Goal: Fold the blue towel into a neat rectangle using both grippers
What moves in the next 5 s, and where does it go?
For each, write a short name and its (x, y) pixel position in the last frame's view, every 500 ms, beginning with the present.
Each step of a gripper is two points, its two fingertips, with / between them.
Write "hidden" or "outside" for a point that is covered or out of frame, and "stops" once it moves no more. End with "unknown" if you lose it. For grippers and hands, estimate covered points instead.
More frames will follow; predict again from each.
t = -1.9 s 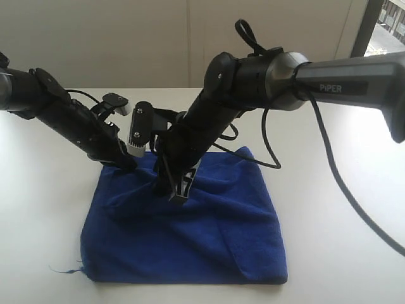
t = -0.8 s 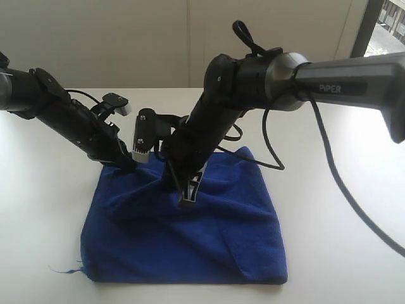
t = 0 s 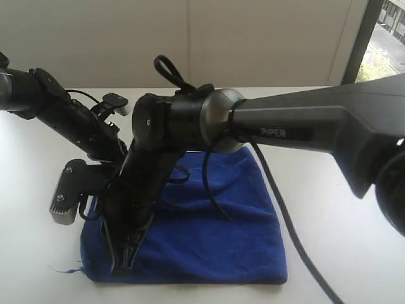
robot's left gripper: (137, 169)/(138, 170) (137, 169)/(138, 170) (137, 169)/(138, 170) (137, 169)/(138, 170) (137, 169)/(138, 170) (137, 169)/(138, 170) (137, 169)/(138, 170) (137, 169)/(138, 170) (133, 162)/(134, 163) (112, 138)/(123, 144) (112, 155)/(116, 166)
robot's right gripper: (105, 254)/(106, 253) (89, 273)/(89, 272) (75, 277)/(76, 276) (76, 300)/(82, 278) (64, 270)/(72, 242) (94, 260)/(94, 260) (106, 268)/(106, 268) (102, 277)/(102, 277) (102, 279)/(102, 279) (113, 286)/(113, 286) (115, 287)/(115, 287)

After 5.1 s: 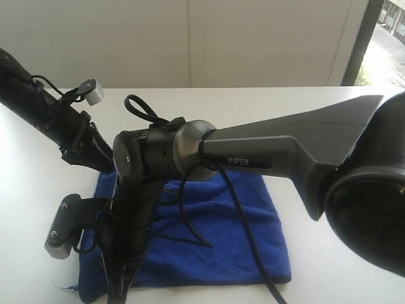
robot's left gripper: (113, 161)/(116, 173) (119, 172)/(121, 181) (127, 176)/(129, 181) (127, 170)/(128, 174) (125, 159)/(127, 163) (123, 150)/(125, 154) (120, 153)/(123, 157) (119, 152)/(122, 156) (115, 145)/(118, 150) (113, 130)/(117, 134) (133, 162)/(134, 163)
robot's right gripper: (115, 287)/(115, 287) (115, 287)/(115, 287) (115, 287)/(115, 287) (115, 287)/(115, 287) (115, 287)/(115, 287) (115, 287)/(115, 287) (114, 287)/(114, 287) (114, 287)/(114, 287) (114, 287)/(114, 287) (97, 273)/(103, 247) (199, 141)/(208, 126)

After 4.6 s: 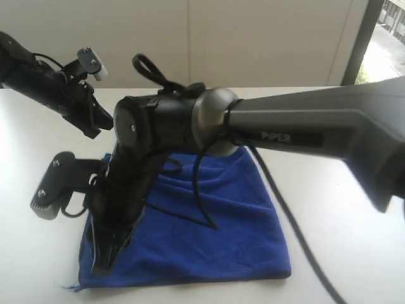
robot's left gripper: (114, 123)/(117, 128) (141, 195)/(141, 196) (126, 232)/(127, 233) stops
robot's right gripper: (95, 260)/(102, 233) (213, 132)/(222, 118) (200, 151)/(203, 140) (215, 161)/(216, 149) (217, 153)/(217, 141) (216, 161)/(215, 152) (216, 167)/(216, 160) (216, 163)/(216, 163) (221, 161)/(221, 161) (216, 167)/(216, 158) (215, 169)/(215, 163)

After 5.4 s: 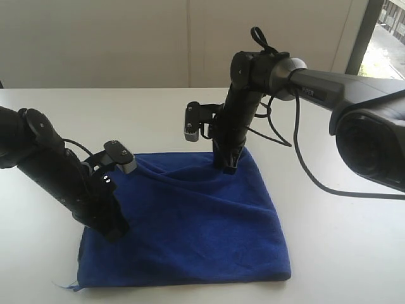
blue towel: (182, 221) (184, 217) (184, 213) (181, 207) stops
robot's left gripper: (126, 232)/(127, 233) (126, 232)/(127, 233) (126, 232)/(127, 234) (126, 233)/(127, 234) (126, 233)/(127, 234) (126, 226)/(127, 228) (97, 207)/(99, 208) (119, 243)/(121, 244) (114, 255)/(115, 256) (113, 234)/(114, 236) (102, 268)/(104, 269)
robot's right gripper: (215, 167)/(215, 167) (219, 157)/(219, 157) (221, 148)/(221, 147) (216, 131)/(216, 131) (215, 145)/(220, 126) (225, 118)/(229, 112) (258, 123)/(259, 123) (258, 225)/(258, 225) (274, 241)/(274, 241) (275, 224)/(275, 224) (269, 231)/(269, 231)

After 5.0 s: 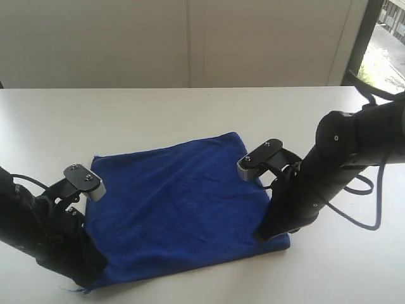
robot's left gripper: (102, 268)/(104, 269) (86, 287)/(88, 289) (102, 240)/(104, 241) (113, 265)/(115, 266) (112, 279)/(114, 280) (111, 283)/(113, 284) (116, 264)/(118, 266) (113, 168)/(115, 169) (117, 178)/(119, 178) stops
robot's right gripper: (269, 231)/(269, 231) (268, 241)/(268, 241) (263, 230)/(263, 230) (265, 227)/(265, 227) (270, 237)/(270, 237) (275, 247)/(275, 247) (276, 230)/(276, 230) (247, 147)/(247, 147) (235, 146)/(235, 146) (234, 144)/(234, 144) (238, 142)/(238, 142)

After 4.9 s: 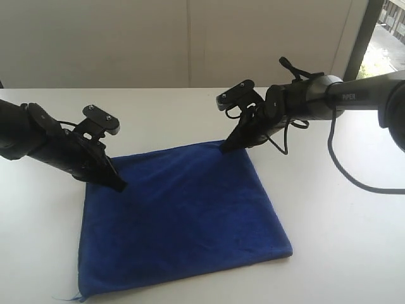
blue towel: (179, 215) (179, 215) (179, 215) (178, 215) (178, 215) (178, 215) (178, 215) (178, 215) (178, 215) (174, 217) (170, 221)
robot's left gripper: (117, 178)/(118, 178) (116, 174)/(118, 174) (113, 156)/(114, 157) (111, 167)/(113, 168) (110, 167)/(112, 168) (112, 162)/(113, 162) (107, 113)/(109, 114) (50, 189)/(52, 190) (38, 249)/(40, 250) stops
robot's right gripper: (238, 142)/(238, 142) (238, 142)/(238, 142) (238, 133)/(238, 133) (230, 168)/(230, 168) (232, 175)/(232, 175) (233, 166)/(233, 166) (262, 162)/(262, 162) (266, 222)/(266, 222) (264, 212)/(264, 212) (265, 217)/(265, 217) (258, 248)/(258, 248)

